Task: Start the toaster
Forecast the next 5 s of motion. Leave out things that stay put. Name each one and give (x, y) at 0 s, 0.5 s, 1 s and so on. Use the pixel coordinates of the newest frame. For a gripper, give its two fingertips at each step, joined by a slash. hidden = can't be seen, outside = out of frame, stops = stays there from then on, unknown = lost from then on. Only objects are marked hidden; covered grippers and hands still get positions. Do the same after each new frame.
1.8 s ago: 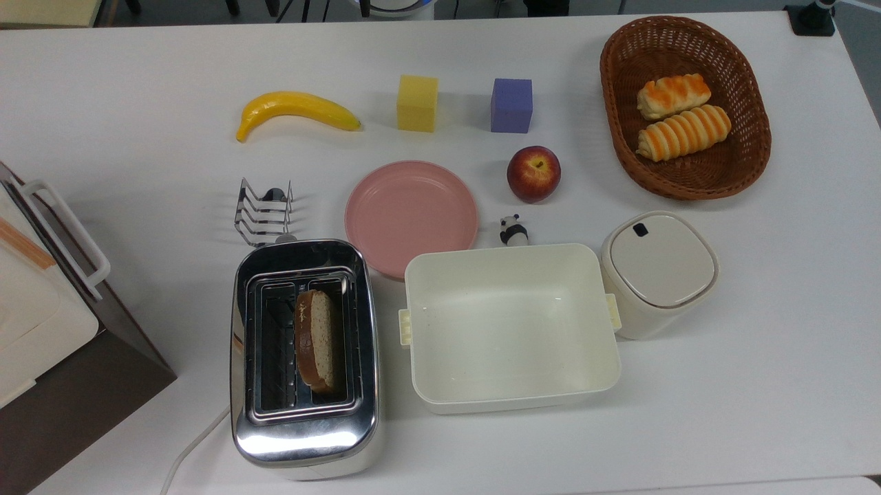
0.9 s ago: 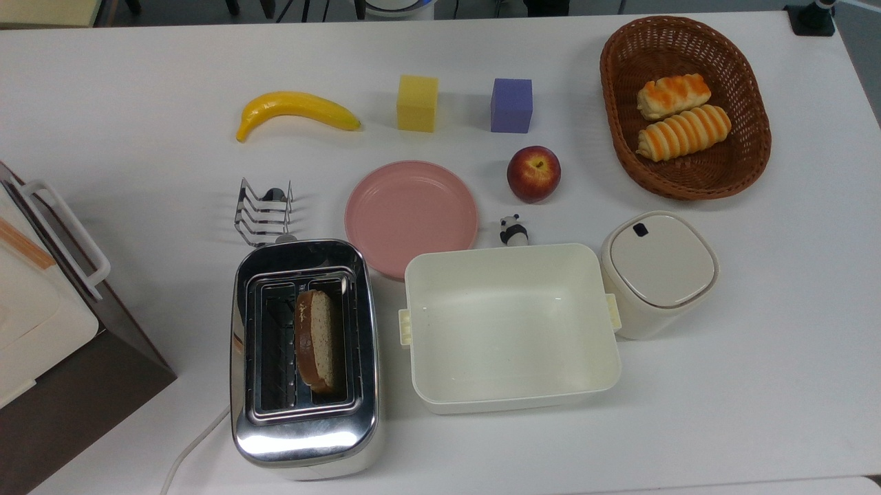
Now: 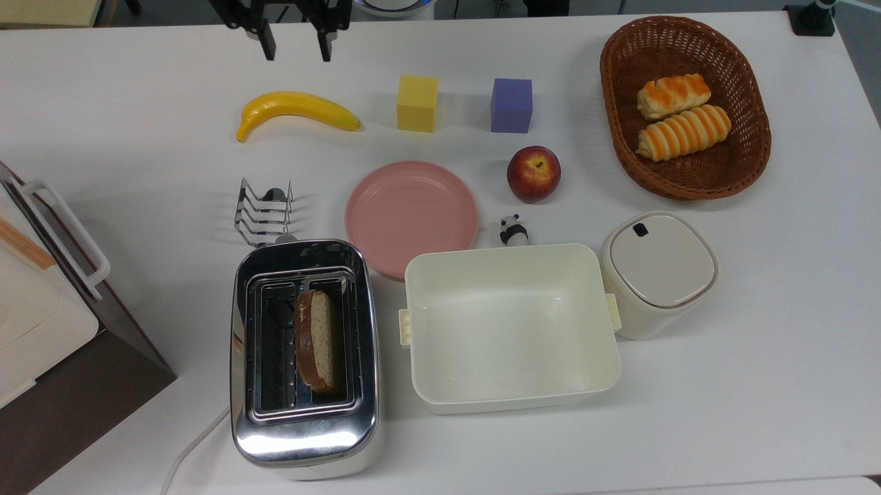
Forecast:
gripper: (274, 56)/(324, 56) (292, 69)/(293, 69) (291, 127)/(292, 127) (281, 153)/(282, 153) (270, 176)/(271, 176) (263, 198)/(264, 198) (262, 213)/(263, 213) (277, 222)/(278, 222) (281, 223)/(281, 223) (282, 233)/(282, 233) (279, 234)/(280, 234)

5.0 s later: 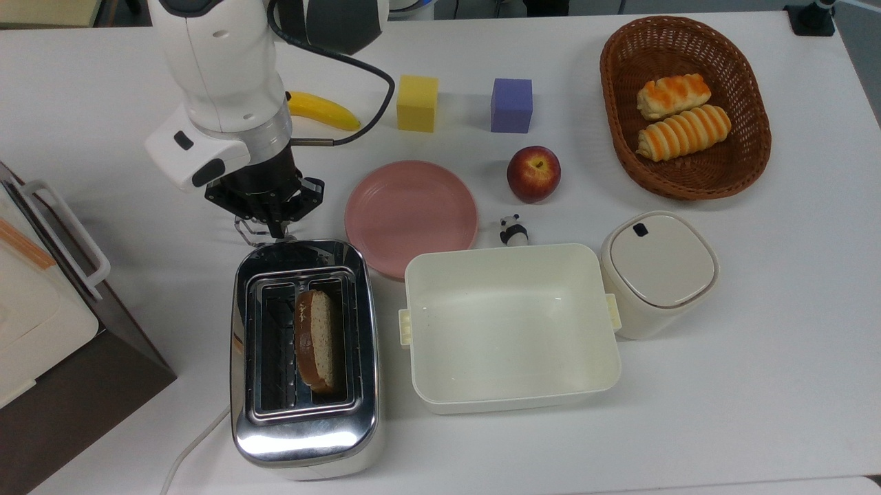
gripper: (279, 234)/(280, 234) (281, 237)/(282, 237) (283, 238)/(284, 238) (284, 238)/(284, 238) (285, 245)/(286, 245) (290, 254)/(290, 254) stops

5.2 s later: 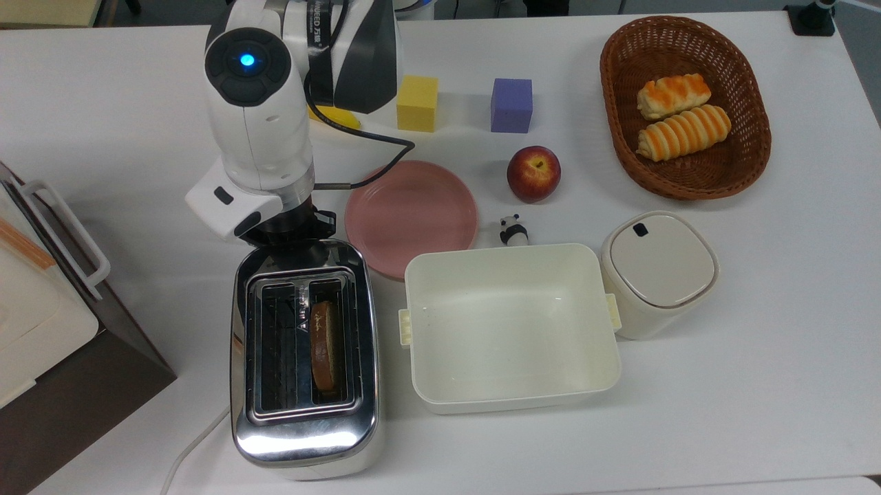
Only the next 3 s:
gripper: (289, 258)/(293, 258) (276, 245)/(284, 245) (283, 208)/(292, 208) (276, 137)/(326, 140) (256, 51)/(336, 60) (253, 51)/(334, 59) (253, 38)/(334, 46)

